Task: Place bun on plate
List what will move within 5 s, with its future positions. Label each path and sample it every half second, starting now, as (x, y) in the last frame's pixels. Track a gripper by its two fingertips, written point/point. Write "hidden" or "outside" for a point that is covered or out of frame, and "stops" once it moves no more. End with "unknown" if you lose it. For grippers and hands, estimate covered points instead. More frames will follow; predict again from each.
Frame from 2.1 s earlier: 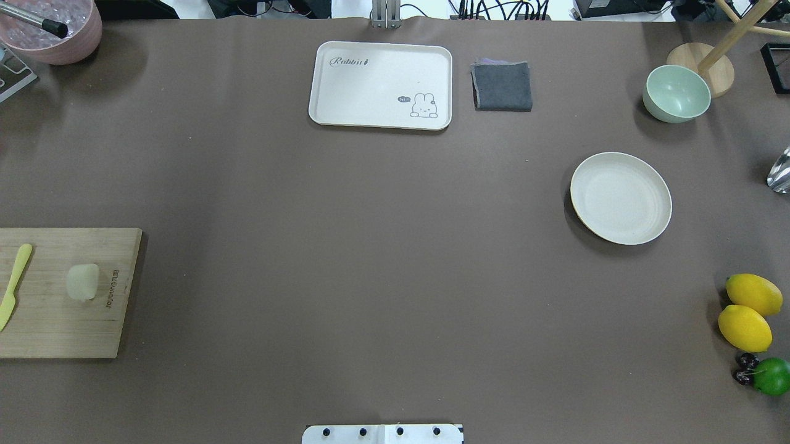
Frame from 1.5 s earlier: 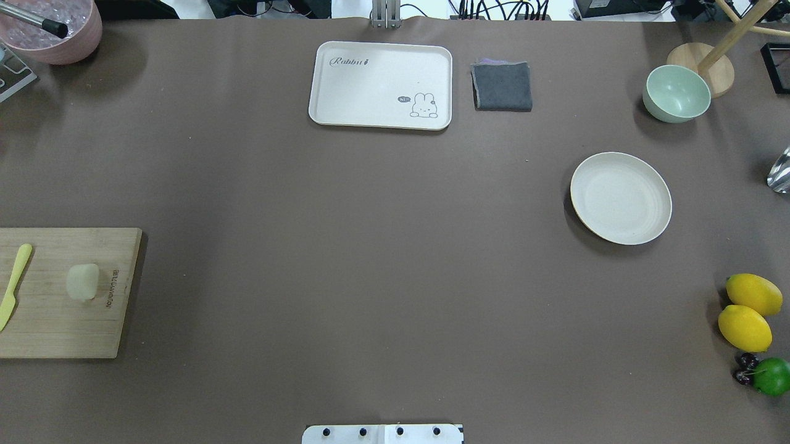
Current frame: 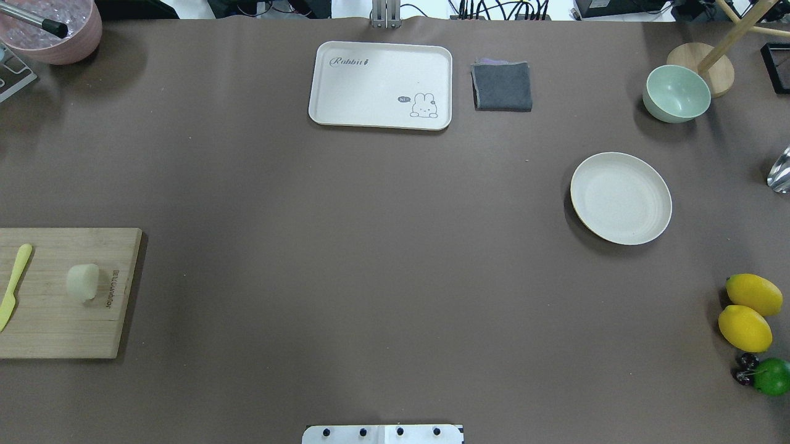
round white plate: (621, 197) (621, 197) (621, 197) (618, 198) (613, 199) (602, 194) (545, 186) (432, 211) (380, 228) (358, 239) (358, 239)
robot's right gripper: outside (751, 175)/outside (682, 180)/(720, 187) (650, 200)/(683, 208) (652, 209)/(666, 213) (646, 202)/(648, 203) (592, 199)/(593, 200) (474, 228)/(477, 230) (403, 253)/(405, 254) (399, 241)/(414, 249) (450, 180)/(497, 200)

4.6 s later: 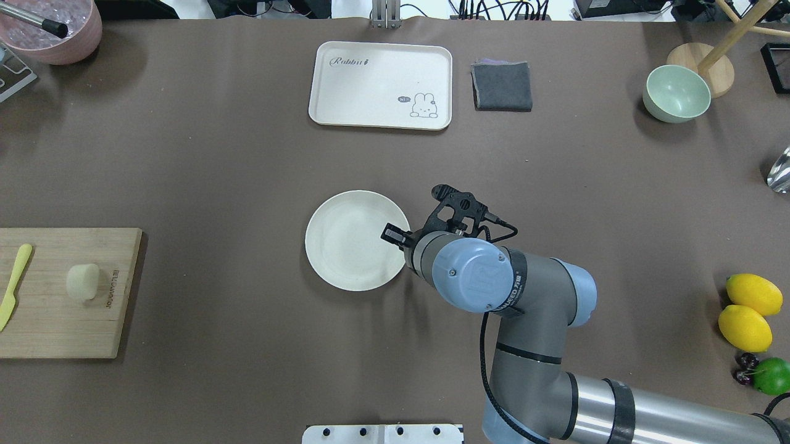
pale steamed bun: (83, 281) (83, 281) (83, 281) (83, 281) (83, 281) (89, 279) (136, 261) (226, 247) (296, 240) (329, 236) (362, 233)
robot's left gripper: outside outside/(2, 168) outside/(36, 251) (43, 274)/(86, 281) (59, 283)/(97, 290) (81, 284)/(92, 287) (118, 271)/(122, 272) (233, 245)/(236, 245) (338, 255)/(341, 255) (369, 256)/(375, 256) (350, 244)/(381, 241)
robot's right gripper: (400, 236)/(419, 246) (462, 173)/(510, 193) (592, 143)/(645, 155) (682, 143)/(737, 147) (710, 147)/(765, 150) (713, 147)/(769, 150) (715, 146)/(770, 150) (725, 154)/(781, 159) (754, 162)/outside (768, 168)/outside (776, 170)/outside

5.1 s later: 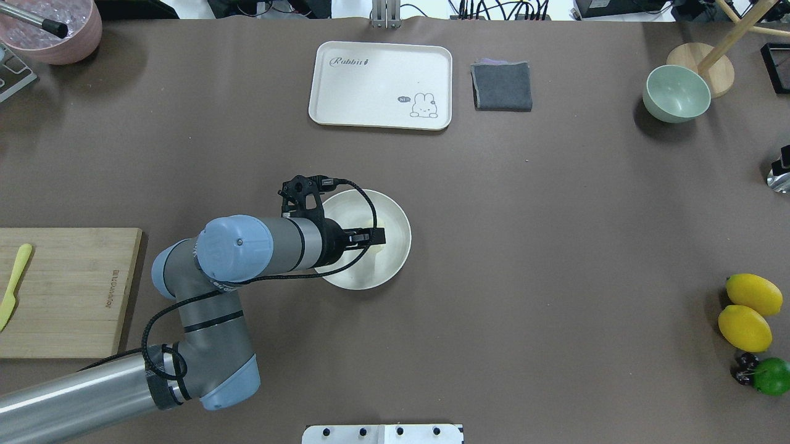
pale steamed bun: (369, 232) (375, 219) stops
robot's left gripper: (348, 241)/(380, 238) (343, 230)/(378, 225) (290, 197)/(335, 196) (115, 121)/(165, 137) outside outside outside outside outside stops
robot's right gripper: (777, 170)/outside (781, 172)/outside outside outside outside outside outside outside outside outside outside

